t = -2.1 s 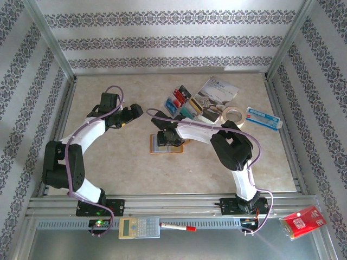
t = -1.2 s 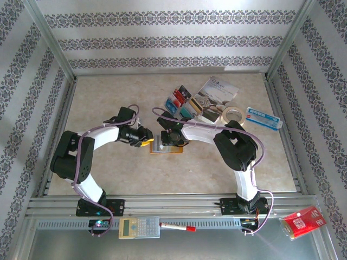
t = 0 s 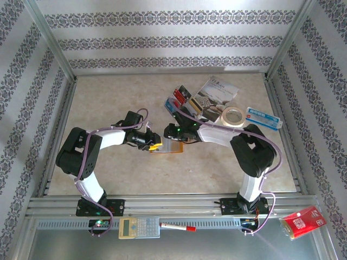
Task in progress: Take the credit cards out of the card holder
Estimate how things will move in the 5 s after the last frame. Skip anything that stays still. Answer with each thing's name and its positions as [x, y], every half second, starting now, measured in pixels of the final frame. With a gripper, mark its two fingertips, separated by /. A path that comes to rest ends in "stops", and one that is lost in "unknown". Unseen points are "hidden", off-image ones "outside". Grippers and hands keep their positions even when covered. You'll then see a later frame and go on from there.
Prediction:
robot's left gripper: [159, 146]/[163, 143] [169, 143]/[173, 141] [168, 139]/[174, 136] [137, 129]/[146, 123] [138, 133]/[148, 125] [145, 137]/[151, 133] [155, 142]/[158, 140] [156, 141]/[159, 139] [157, 140]/[160, 138] [158, 138]/[161, 137] [160, 139]/[163, 137]
robot's right gripper: [165, 135]/[169, 137] [171, 127]/[175, 128] [175, 126]/[179, 127] [158, 138]/[166, 138] [164, 147]/[172, 146] [166, 147]/[172, 146] [166, 147]/[171, 146] [166, 147]/[171, 146] [166, 146]/[171, 146] [165, 146]/[170, 146] [169, 139]/[174, 139]

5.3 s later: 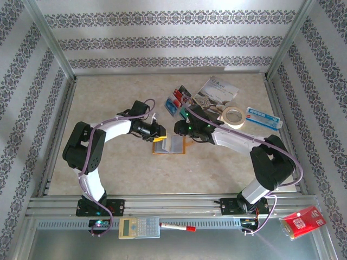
robot's left gripper: [164, 138]/[167, 136] [173, 139]/[179, 136] [168, 129]/[176, 126] [160, 135]/[168, 131] [162, 134]/[168, 132] [163, 140]/[167, 139] [167, 144]/[170, 143] [168, 142]/[171, 141] stops
robot's right gripper: [175, 129]/[180, 130] [185, 128]/[191, 129] [182, 134]/[189, 135] [166, 140]/[173, 140] [167, 139]/[171, 140] [174, 139]/[178, 140] [176, 141]/[179, 142] stops

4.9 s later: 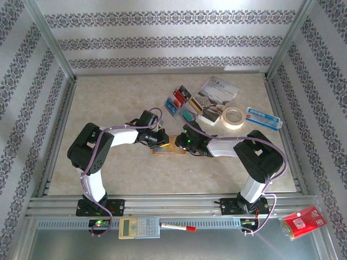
gold credit card: [173, 144] [172, 144] [171, 144] [170, 144] [165, 140] [166, 128] [172, 112] [176, 106] [183, 103] [193, 103] [199, 101]
robot's left gripper: [169, 143]/[170, 142] [167, 140]/[167, 140] [167, 141]/[167, 141] [166, 142]/[168, 141] [166, 141]/[166, 141] [160, 128]/[160, 128] [171, 109]/[171, 109] [171, 106]/[172, 105] [155, 110]/[165, 102] [148, 116]/[163, 107] [149, 114]/[164, 106]
robot's right gripper: [176, 142]/[178, 143] [177, 144]/[180, 145] [174, 143]/[177, 144] [171, 144]/[174, 145] [172, 144]/[175, 145] [175, 129]/[181, 132] [177, 114]/[179, 118] [178, 108]/[178, 109] [185, 107]/[186, 107] [196, 106]/[196, 106] [202, 103]/[202, 103]

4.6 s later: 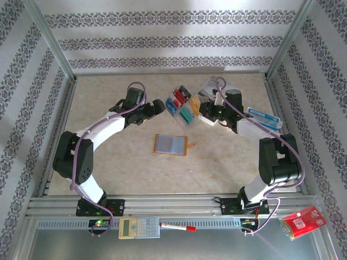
robot's left gripper: [148, 116]/[163, 107] [149, 114]/[164, 106] [149, 115]/[164, 108] [150, 116]/[165, 109] [150, 118]/[165, 111] [150, 118]/[165, 111] [143, 119]/[158, 112] [127, 120]/[141, 111] [123, 123]/[138, 115] [125, 125]/[140, 118] [132, 131]/[144, 124]
robot's right gripper: [197, 107]/[197, 107] [202, 102]/[203, 102] [197, 101]/[198, 101] [198, 100]/[198, 100] [198, 102]/[198, 102] [196, 103]/[199, 102] [196, 103]/[203, 102] [169, 135]/[180, 134] [161, 140]/[173, 138] [164, 142]/[175, 139] [165, 143]/[173, 141]

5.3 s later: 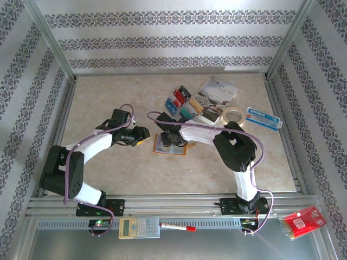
robot's left gripper: [144, 139]/[150, 136] [156, 147]/[158, 145] [159, 146]/[161, 145] [161, 145]/[163, 144] [165, 146]/[168, 143] [176, 144]/[182, 140] [173, 138]/[180, 133] [157, 136]/[162, 133] [160, 136]/[162, 135] [157, 139]/[159, 137] [156, 140]/[158, 138]
robot's right gripper: [167, 142]/[173, 141] [167, 142]/[172, 141] [166, 142]/[172, 141] [166, 142]/[172, 141] [167, 125]/[174, 126] [176, 121]/[183, 123] [180, 120]/[186, 122] [170, 130]/[174, 131] [170, 137]/[171, 137] [167, 141]/[173, 141] [170, 146]/[177, 144]

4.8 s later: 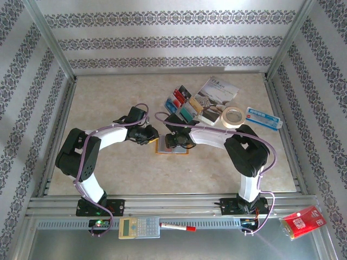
robot's left gripper: [155, 138]/[158, 137] [156, 142]/[159, 140] [159, 146]/[162, 144] [159, 146]/[163, 144] [160, 145]/[163, 144] [160, 146]/[162, 144] [162, 147]/[165, 145] [163, 146]/[165, 145] [167, 142]/[169, 141] [173, 138]/[175, 137] [177, 141]/[181, 139]
robot's right gripper: [168, 144]/[176, 142] [171, 146]/[176, 144] [171, 145]/[176, 144] [171, 145]/[175, 144] [171, 145]/[175, 144] [171, 145]/[175, 144] [171, 145]/[175, 144] [172, 143]/[176, 142] [177, 131]/[182, 131] [183, 128]/[188, 129] [187, 125]/[192, 127]

